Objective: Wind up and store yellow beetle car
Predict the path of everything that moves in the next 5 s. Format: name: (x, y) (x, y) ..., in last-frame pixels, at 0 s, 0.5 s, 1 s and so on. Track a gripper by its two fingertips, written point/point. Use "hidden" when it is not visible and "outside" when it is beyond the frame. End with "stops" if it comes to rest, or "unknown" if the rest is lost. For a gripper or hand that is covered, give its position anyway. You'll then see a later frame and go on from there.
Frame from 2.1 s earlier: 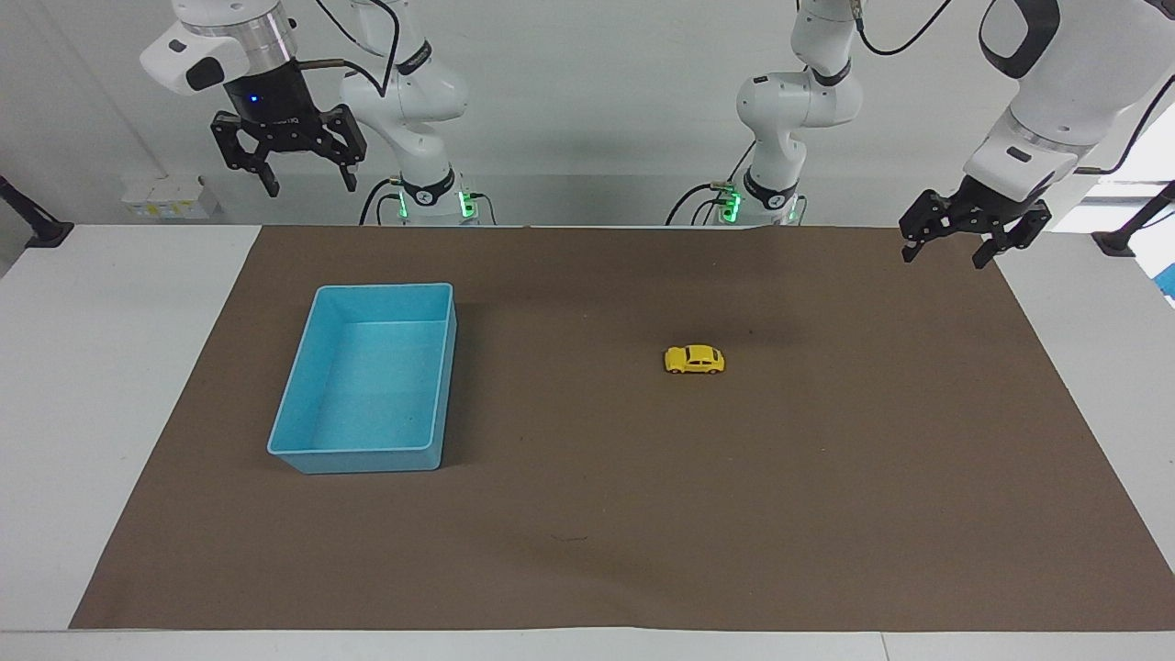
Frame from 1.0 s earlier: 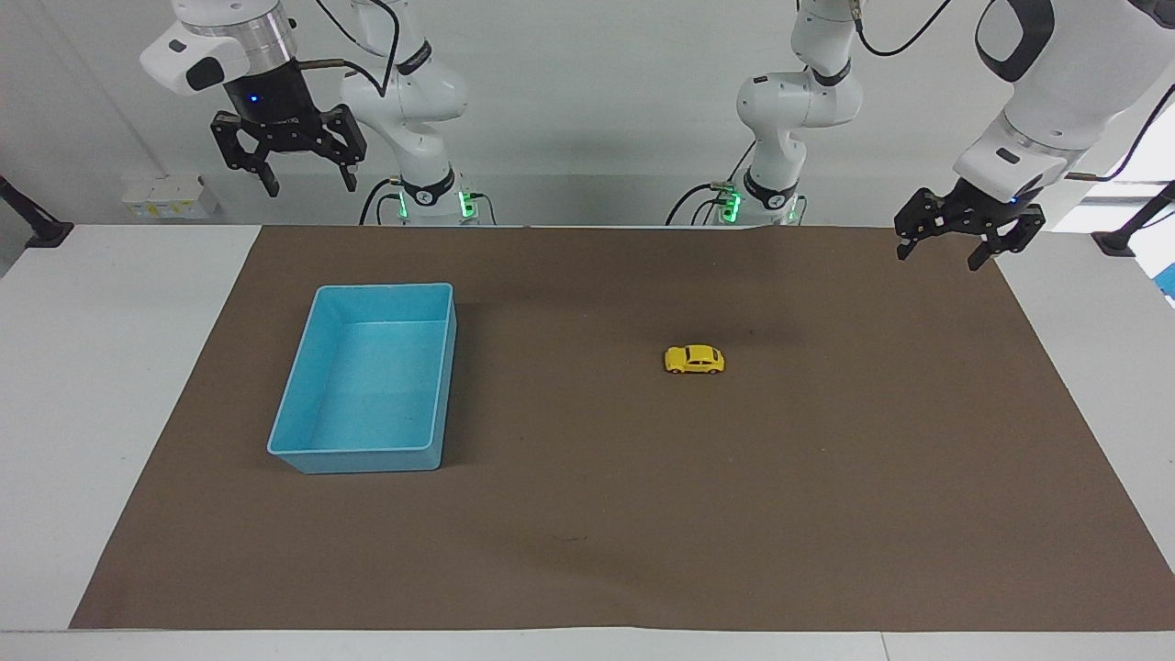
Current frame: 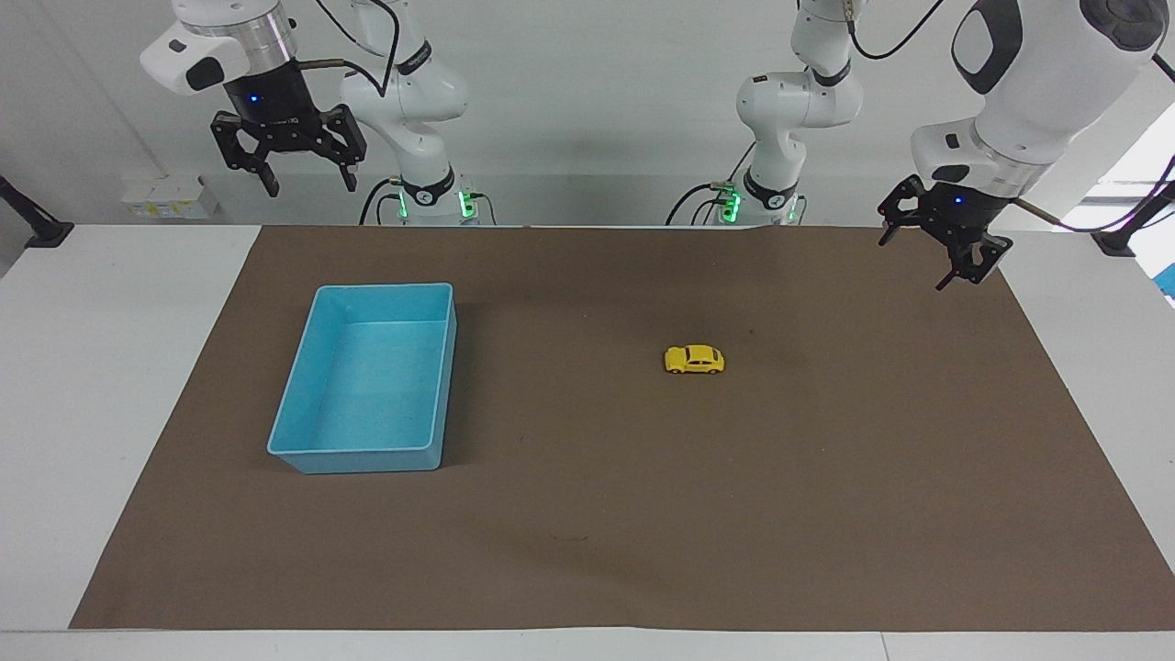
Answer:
yellow beetle toy car: (694, 360) (694, 360) (694, 360) (694, 360) (694, 360) (694, 360) (694, 360) (697, 359) (703, 358) (728, 362) (753, 364)
robot's left gripper: (881, 246)/(929, 289) (853, 277)/(885, 324) (814, 308)/(837, 354) (766, 331)/(781, 374) (714, 331)/(727, 372) (703, 339)/(717, 377) (684, 336)/(698, 370) (688, 347)/(695, 364) (698, 348)/(704, 365) (729, 352)/(735, 369) (752, 354)/(758, 372)

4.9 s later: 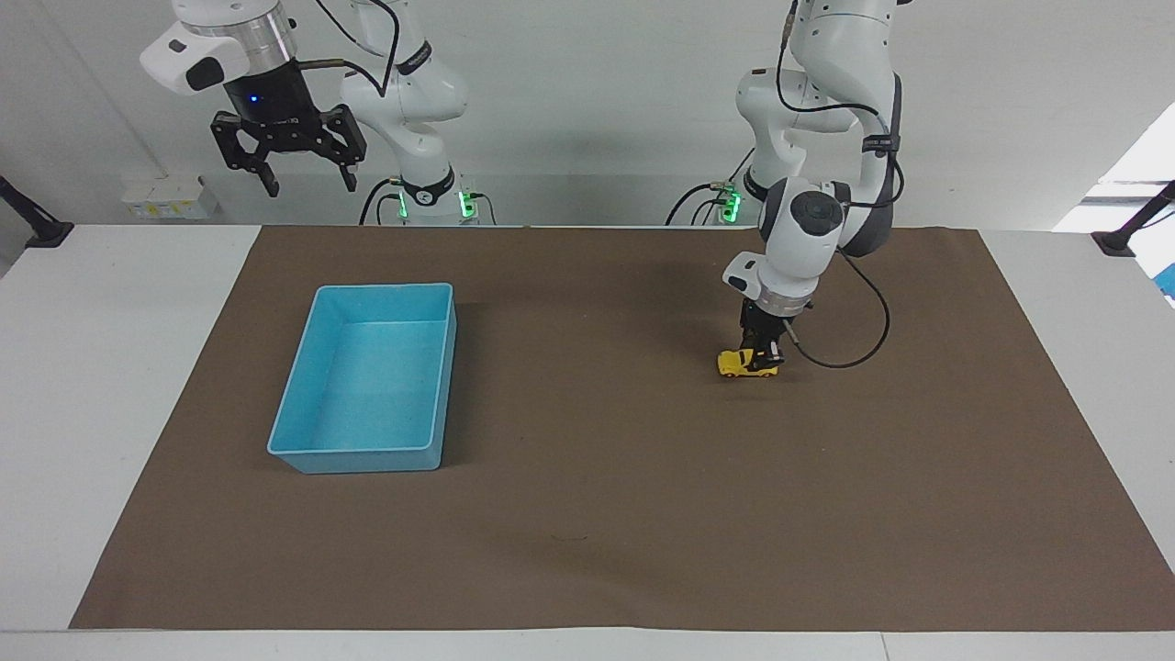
yellow beetle toy car: (747, 364) (766, 365) (727, 364) (651, 364) (494, 364) stops
robot's left gripper: (744, 353)/(751, 371) (765, 355)/(772, 373) (765, 341)/(785, 381) (795, 334)/(843, 364) (880, 324)/(942, 332) (898, 280)/(959, 281) (907, 264)/(969, 265) stops
robot's right gripper: (277, 191)/(349, 187) (277, 191)/(349, 187) (277, 191)/(349, 187) (273, 191)/(345, 187) (271, 190)/(343, 187) (294, 196)/(363, 173) (327, 212)/(375, 173) (386, 259)/(418, 216) (444, 311)/(462, 267) (464, 340)/(477, 296) (483, 361)/(492, 320)

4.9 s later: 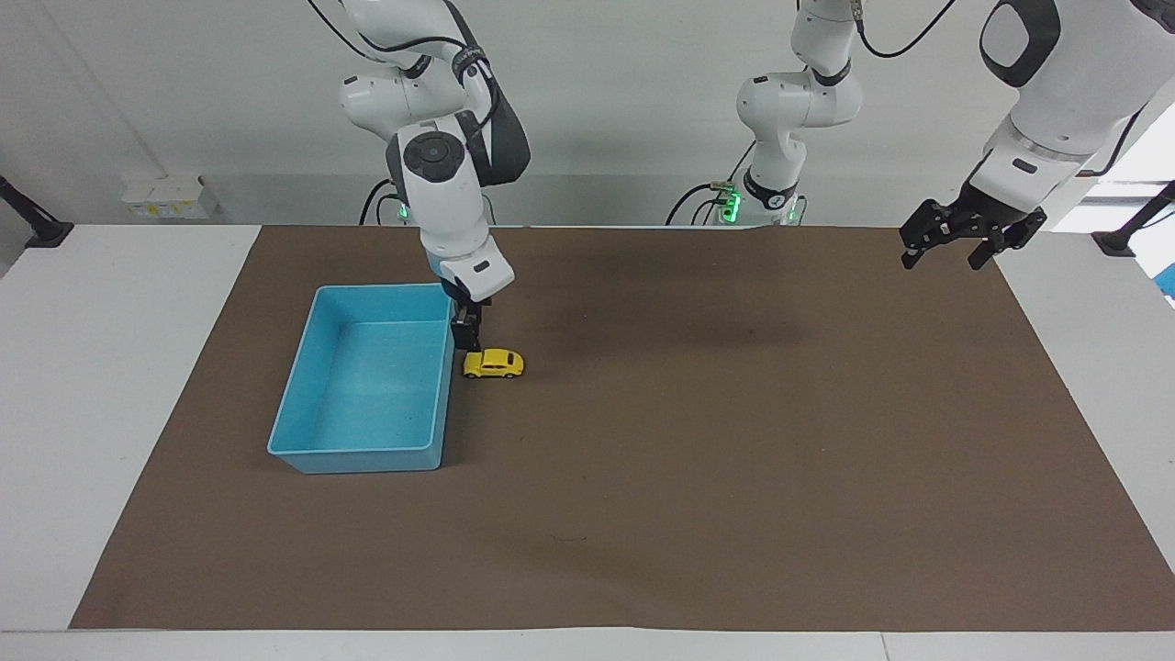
yellow beetle toy car: (494, 364) (494, 364) (494, 364) (494, 366) (495, 366) (486, 358) (443, 346) (391, 345) (374, 346) (375, 354) (381, 365)
robot's right gripper: (481, 355)/(490, 313) (489, 380)/(497, 339) (490, 386)/(498, 347) (494, 374)/(496, 355) (497, 374)/(498, 354) (494, 365)/(497, 345) (441, 351)/(446, 329) (378, 353)/(383, 331) (374, 359)/(379, 338) (381, 373)/(386, 352) (386, 379)/(391, 359)

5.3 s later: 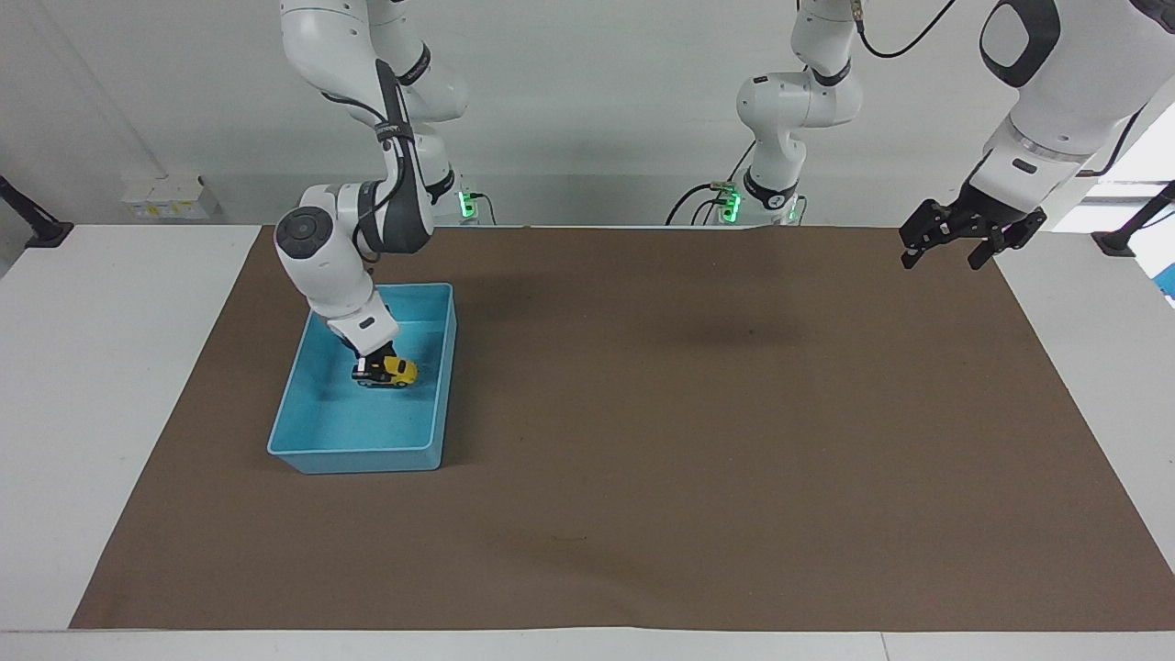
robot's right gripper: (385, 384)/(392, 353) (379, 388)/(391, 344) (366, 382)/(380, 335) (354, 374)/(370, 326) (331, 353)/(356, 306) (317, 327)/(355, 285) (315, 316)/(367, 280) (289, 278)/(353, 257) (276, 252)/(341, 244) stops

